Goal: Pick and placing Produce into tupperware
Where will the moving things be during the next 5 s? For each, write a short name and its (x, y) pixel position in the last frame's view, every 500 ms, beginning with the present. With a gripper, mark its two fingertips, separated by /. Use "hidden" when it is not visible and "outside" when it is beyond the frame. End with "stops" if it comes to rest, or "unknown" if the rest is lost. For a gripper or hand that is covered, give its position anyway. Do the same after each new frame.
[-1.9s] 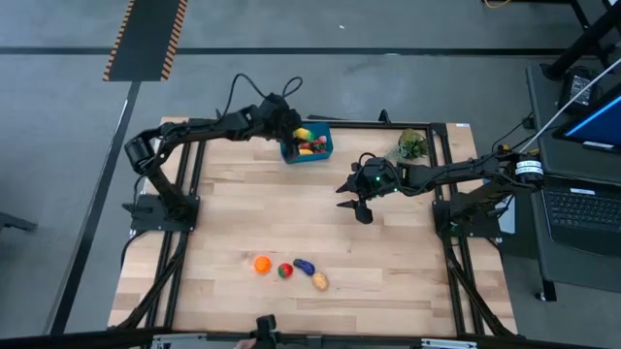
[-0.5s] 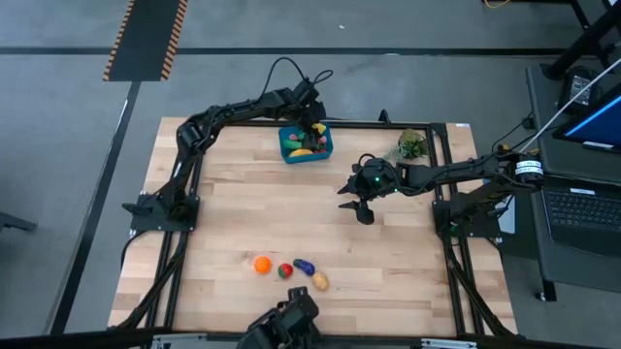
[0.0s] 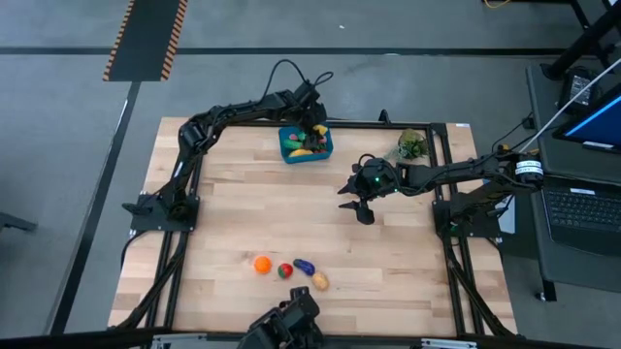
robot's left gripper: (321, 128)/(322, 137) (323, 128)/(325, 139) (321, 126)/(323, 137) (328, 153)/(327, 165) (316, 166)/(315, 180) (278, 188)/(275, 204) (260, 201)/(256, 217) (258, 215)/(251, 231) (254, 226)/(246, 241) (253, 231)/(243, 246) (253, 231)/(243, 246)
robot's right gripper: (340, 207)/(338, 194) (340, 207)/(338, 194) (340, 207)/(339, 194) (340, 207)/(339, 194) (337, 205)/(336, 192) (338, 208)/(338, 194) (343, 241)/(344, 227) (333, 277)/(335, 262) (315, 296)/(320, 281) (319, 300)/(323, 285) (317, 300)/(320, 285)

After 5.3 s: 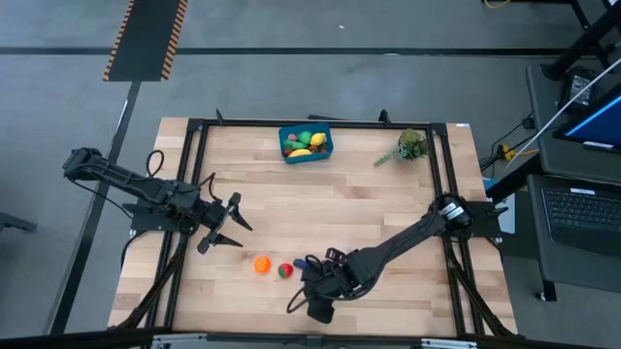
robot's right gripper: (314, 294)/(319, 280) (319, 287)/(326, 274) (320, 286)/(328, 270) (315, 288)/(324, 273) (316, 290)/(323, 275) (317, 291)/(322, 274) (319, 290)/(322, 273) (319, 286)/(321, 274) (320, 284)/(322, 271) (333, 264)/(337, 251) (341, 259)/(348, 247)

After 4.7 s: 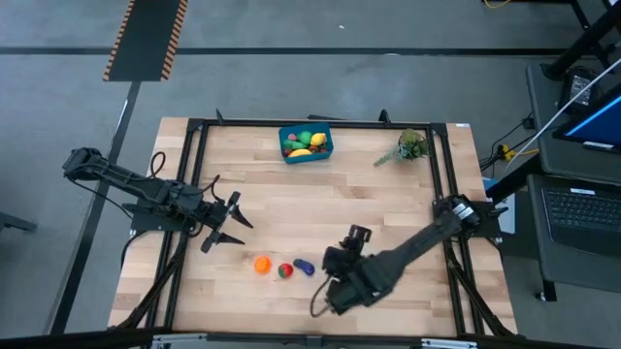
tan potato: hidden hidden (334, 261) (320, 273) (315, 253) (331, 229) (331, 198) (320, 177) (310, 155) (302, 141) (293, 134)
robot's left gripper: (253, 229)/(245, 243) (253, 229)/(245, 243) (253, 229)/(245, 243) (253, 229)/(245, 243) (253, 229)/(245, 243) (253, 228)/(246, 243) (255, 223)/(249, 238) (256, 216)/(252, 231) stops
robot's right gripper: (337, 257)/(341, 244) (339, 263)/(347, 251) (329, 262)/(338, 252) (314, 275)/(321, 264) (307, 259)/(312, 247) (323, 235)/(327, 223) (326, 205)/(331, 194) (318, 182)/(320, 172) (306, 163)/(307, 153) (300, 147)/(301, 138) (291, 140)/(292, 131)

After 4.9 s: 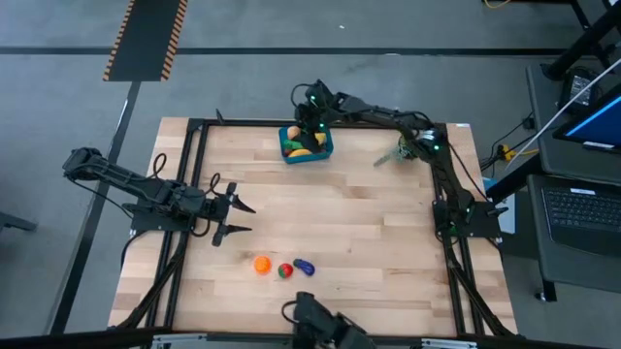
tan potato: (294, 133) (287, 138) (287, 140) (290, 146) stops
robot's right gripper: (293, 140)/(294, 131) (288, 145)/(288, 137) (288, 147)/(289, 140) (285, 145)/(287, 134) (294, 128)/(298, 117) (291, 147)/(294, 134) (318, 180)/(316, 164) (321, 192)/(318, 176) (321, 206)/(316, 189) (320, 216)/(315, 199) (320, 219)/(315, 202)

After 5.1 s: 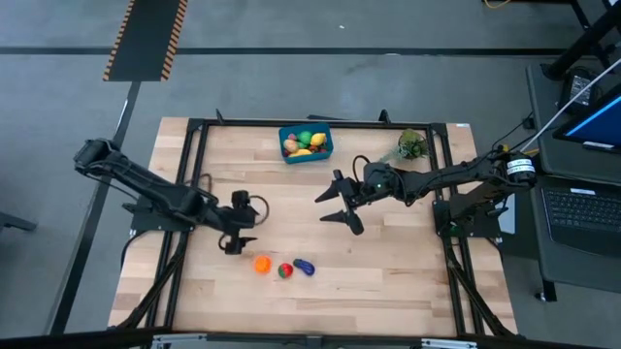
orange: (262, 265) (262, 265) (262, 265) (262, 265) hidden hidden hidden hidden hidden hidden (248, 216)
robot's left gripper: (259, 215)/(257, 237) (262, 239)/(257, 261) (262, 241)/(257, 263) (262, 242)/(260, 265) (264, 252)/(260, 274) (263, 253)/(261, 275) (265, 250)/(263, 272) (266, 254)/(265, 270) (267, 252)/(265, 266) (259, 221)/(259, 237) (252, 209)/(253, 224)
robot's right gripper: (320, 219)/(315, 202) (322, 226)/(316, 208) (322, 228)/(316, 210) (323, 228)/(317, 211) (324, 233)/(317, 215) (327, 244)/(319, 227) (327, 246)/(319, 229) (328, 246)/(320, 229) (328, 246)/(320, 229) (329, 247)/(320, 230) (331, 250)/(322, 233)

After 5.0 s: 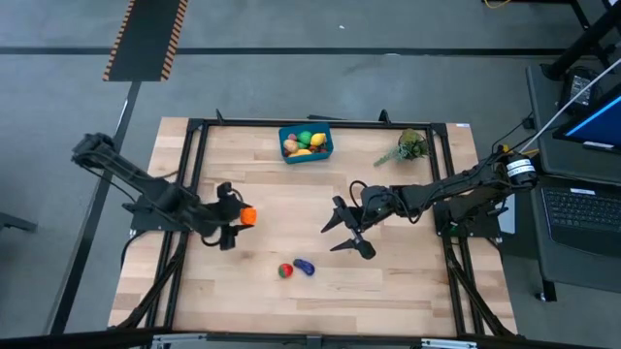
orange: (248, 216) (252, 215) (258, 210) (266, 198) (279, 177) (289, 160) (300, 142) (298, 132) (297, 132) (296, 134) (295, 137)
robot's left gripper: (252, 209)/(253, 224) (257, 208)/(257, 224) (262, 204)/(261, 219) (273, 194)/(272, 209) (283, 173)/(284, 187) (296, 158)/(298, 171) (301, 139)/(305, 151) (298, 129)/(302, 141) (298, 130)/(301, 141) (295, 132)/(298, 143) (296, 130)/(299, 146)
robot's right gripper: (331, 250)/(322, 233) (322, 246)/(314, 228) (319, 231)/(313, 214) (342, 221)/(338, 205) (341, 211)/(338, 195) stops

